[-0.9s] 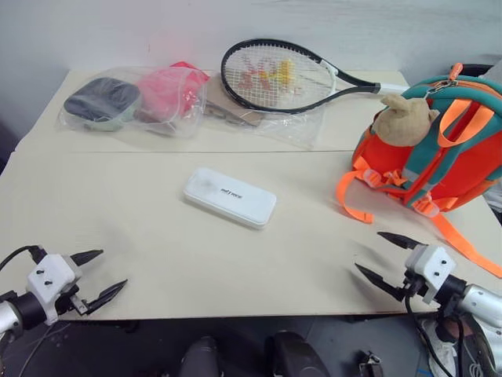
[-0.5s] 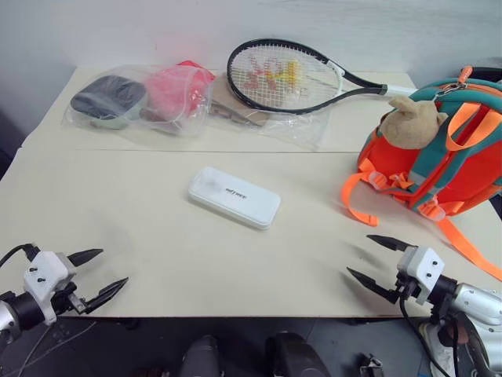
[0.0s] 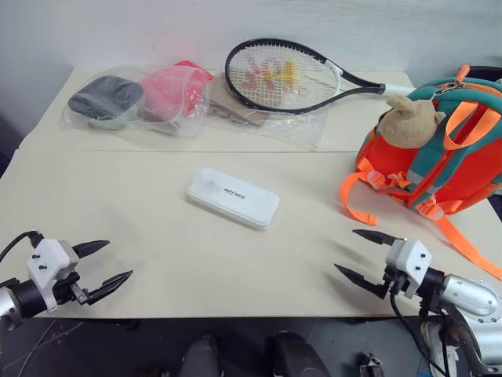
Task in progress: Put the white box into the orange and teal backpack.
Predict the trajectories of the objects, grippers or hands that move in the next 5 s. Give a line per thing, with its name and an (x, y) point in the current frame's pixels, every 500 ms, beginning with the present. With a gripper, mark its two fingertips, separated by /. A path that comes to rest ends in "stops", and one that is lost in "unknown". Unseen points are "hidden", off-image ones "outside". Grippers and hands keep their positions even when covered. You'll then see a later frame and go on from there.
white box: (233, 197) (238, 196) (245, 203) (251, 210) (253, 213) (249, 213) (247, 214) (234, 204) (231, 208) (206, 210) (170, 182)
orange and teal backpack: (440, 146) (446, 148) (443, 145) (440, 143) (440, 142) (441, 142) (441, 143) (441, 143) (434, 142) (435, 141) (400, 149)
beige plush zipper charm: (409, 123) (418, 125) (414, 122) (410, 119) (409, 118) (411, 118) (411, 119) (410, 119) (401, 118) (387, 101) (327, 119)
left gripper: (110, 242)/(133, 270) (161, 169)/(162, 171) (180, 187)/(180, 189) (199, 204)/(199, 207) (210, 213)/(211, 214) (216, 214)/(221, 209) (225, 215)/(233, 209) (216, 208)/(222, 205) (212, 215)/(217, 215) (191, 218)/(196, 219) (161, 196)/(165, 192)
right gripper: (352, 230)/(333, 264) (304, 226)/(302, 232) (303, 216)/(301, 221) (301, 207)/(300, 210) (299, 202)/(299, 205) (295, 199)/(294, 202) (292, 200)/(291, 203) (356, 217)/(347, 224) (447, 186)/(411, 201) (390, 149)/(379, 150) (325, 151)/(317, 150)

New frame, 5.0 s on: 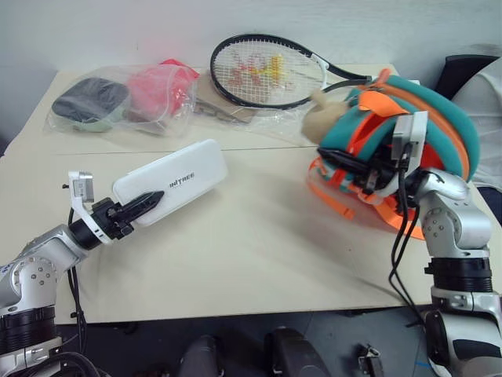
white box: (170, 182) (174, 173) (179, 164) (187, 187) hidden hidden hidden hidden hidden hidden hidden
orange and teal backpack: (400, 149) (369, 161) (338, 173) (314, 185) (315, 184) (317, 182) (320, 179) (320, 175) (310, 176) (307, 175) (306, 174)
beige plush zipper charm: (327, 119) (305, 145) (282, 172) (269, 209) (266, 200) (262, 190) (261, 181) (268, 177) (209, 180) (206, 203) (212, 199)
left gripper: (161, 196)/(165, 192) (162, 189)/(166, 187) (163, 183)/(168, 181) (164, 202)/(170, 202) (183, 186)/(186, 197) (202, 170)/(201, 193) (234, 157)/(235, 194) (253, 162)/(256, 182) (196, 169)/(198, 180) (178, 206)/(183, 221) (144, 240)/(153, 265)
right gripper: (325, 151)/(317, 150) (317, 175)/(308, 176) (309, 200)/(300, 203) (304, 221)/(295, 225) (301, 218)/(291, 221) (297, 215)/(288, 218) (293, 211)/(284, 214) (292, 206)/(283, 209) (291, 204)/(283, 207) (317, 205)/(304, 222) (358, 207)/(347, 239)

